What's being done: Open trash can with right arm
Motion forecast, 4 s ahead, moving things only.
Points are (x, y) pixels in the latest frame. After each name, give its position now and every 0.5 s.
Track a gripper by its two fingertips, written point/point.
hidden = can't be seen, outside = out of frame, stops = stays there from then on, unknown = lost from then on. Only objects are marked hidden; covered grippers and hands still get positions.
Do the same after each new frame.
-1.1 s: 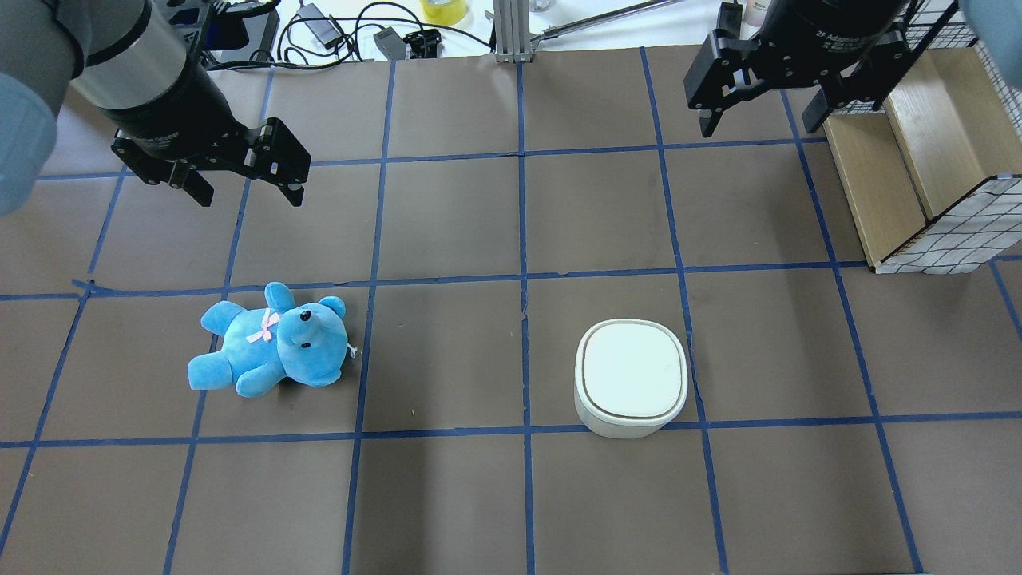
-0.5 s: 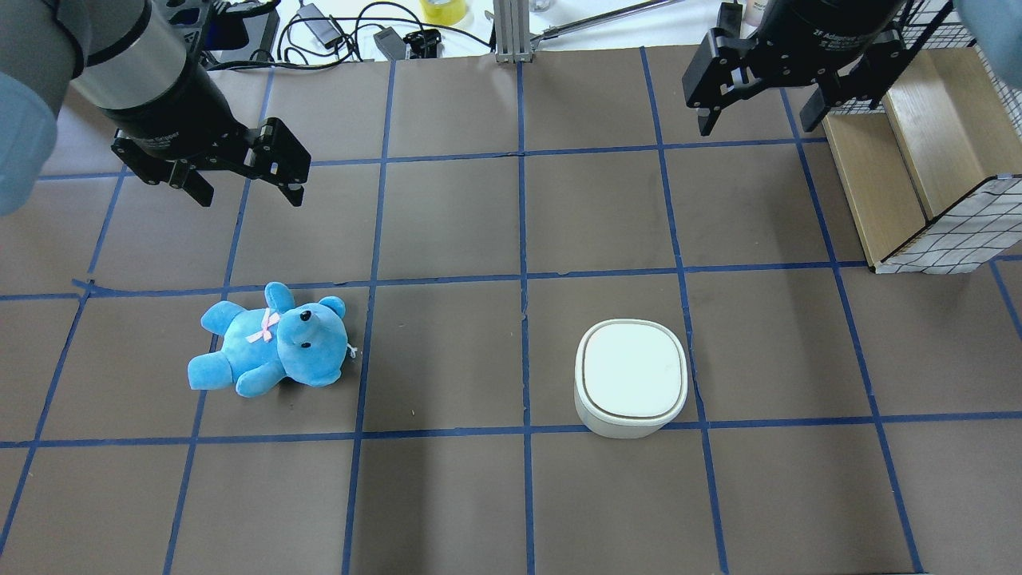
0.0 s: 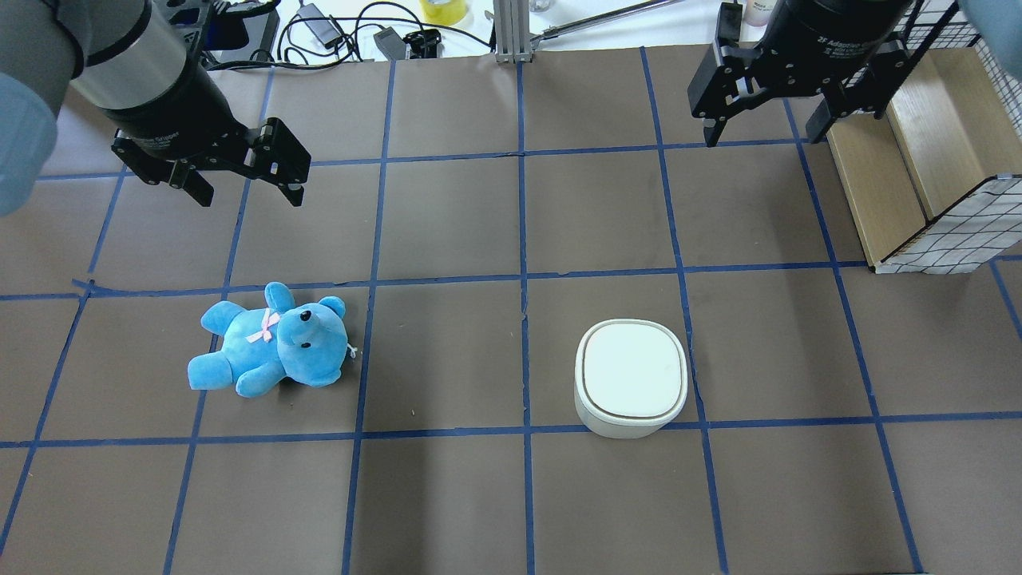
robot's right gripper: (711, 139)/(807, 136) (674, 216)/(759, 216) (661, 306)/(670, 306) (655, 341)/(655, 341) (652, 359)/(652, 359) (643, 316)/(663, 316) (662, 205)/(755, 198) (691, 142)/(787, 135) (688, 119)/(785, 111)

